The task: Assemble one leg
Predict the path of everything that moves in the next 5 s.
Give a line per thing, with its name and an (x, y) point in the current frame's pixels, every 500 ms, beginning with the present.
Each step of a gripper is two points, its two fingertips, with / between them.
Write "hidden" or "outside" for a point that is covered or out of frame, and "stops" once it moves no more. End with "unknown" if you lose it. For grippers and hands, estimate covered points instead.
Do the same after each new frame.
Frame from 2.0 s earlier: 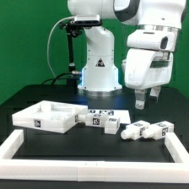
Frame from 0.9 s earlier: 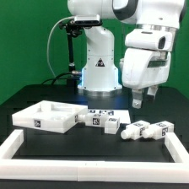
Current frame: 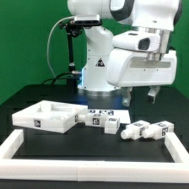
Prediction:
white table leg: (136, 130) (136, 130) (136, 130) (136, 130) (136, 130) (136, 130) (135, 130) (135, 130) (136, 124) (139, 112) (139, 110)
gripper: (132, 105)/(147, 102) (129, 108)/(152, 105) (122, 112)/(149, 111) (122, 113)/(150, 112) (123, 120)/(150, 121) (124, 122)/(152, 124) (119, 130)/(144, 133) (123, 134)/(144, 136) (128, 134)/(139, 136) (127, 114)/(137, 115) (133, 111)/(143, 111)

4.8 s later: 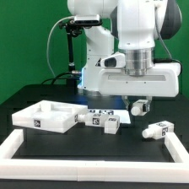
white table leg: (141, 108) (137, 114) (134, 119) stops
white table leg: (112, 124) (112, 124) (111, 124) (107, 124) stops
white table leg: (94, 120) (94, 120) (93, 120) (89, 119) stops
gripper: (133, 111)/(143, 111) (131, 117)/(141, 118) (127, 123)/(139, 123) (120, 115)/(143, 116) (126, 112)/(152, 113) (132, 116)/(156, 121) (135, 115)/(159, 120) (136, 124)/(158, 131) (139, 128)/(158, 135) (147, 130)/(150, 131) (152, 129)/(152, 129)

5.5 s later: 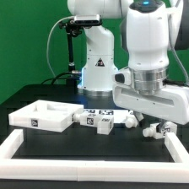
white table leg: (161, 130) (161, 130) (161, 130) (161, 130) (161, 130) (160, 130) (165, 123) (160, 122) (155, 122) (158, 121) (158, 121)
gripper: (149, 128)/(155, 130) (140, 127)/(162, 133) (138, 128)/(161, 134) (135, 131)/(157, 136) (137, 132)/(159, 138) (143, 133)/(152, 136) (148, 130)/(156, 131) (153, 123)/(162, 124) (143, 126)/(152, 127) (148, 127)/(156, 128) (121, 110)/(144, 109)

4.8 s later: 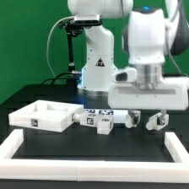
gripper: (137, 123)/(155, 123) (108, 103)/(133, 102) (95, 105)/(120, 103) (65, 102)/(91, 100) (59, 103)/(84, 100) (42, 109)/(65, 103) (30, 112)/(50, 106) (31, 116)/(46, 109) (29, 123)/(41, 115) (29, 129)/(41, 119) (34, 125)/(36, 123)

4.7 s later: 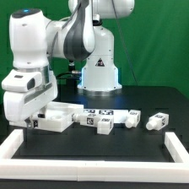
white square tabletop: (46, 115) (47, 115) (43, 108) (64, 95) (66, 103) (89, 113) (121, 123) (125, 129) (131, 139) (137, 142) (138, 144)
gripper: (31, 127)/(39, 121) (35, 124)/(36, 123) (31, 119)/(32, 119) (36, 98)/(38, 97) (39, 109)/(41, 108) (48, 113)/(50, 113) (80, 118)/(83, 118) (81, 125)/(83, 125) (90, 133)/(93, 133) (97, 136)/(99, 136) (99, 139)/(101, 139)

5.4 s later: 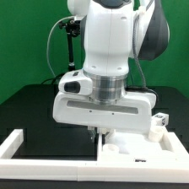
gripper: (98, 143)/(101, 143) (91, 142)/(109, 144) (81, 128)/(109, 131) (87, 118)/(114, 121) (92, 114)/(117, 117) (94, 117)/(119, 120) (94, 120)/(119, 121) (90, 119)/(115, 119) (91, 120)/(116, 120) (93, 123)/(117, 125) (97, 124)/(113, 125)

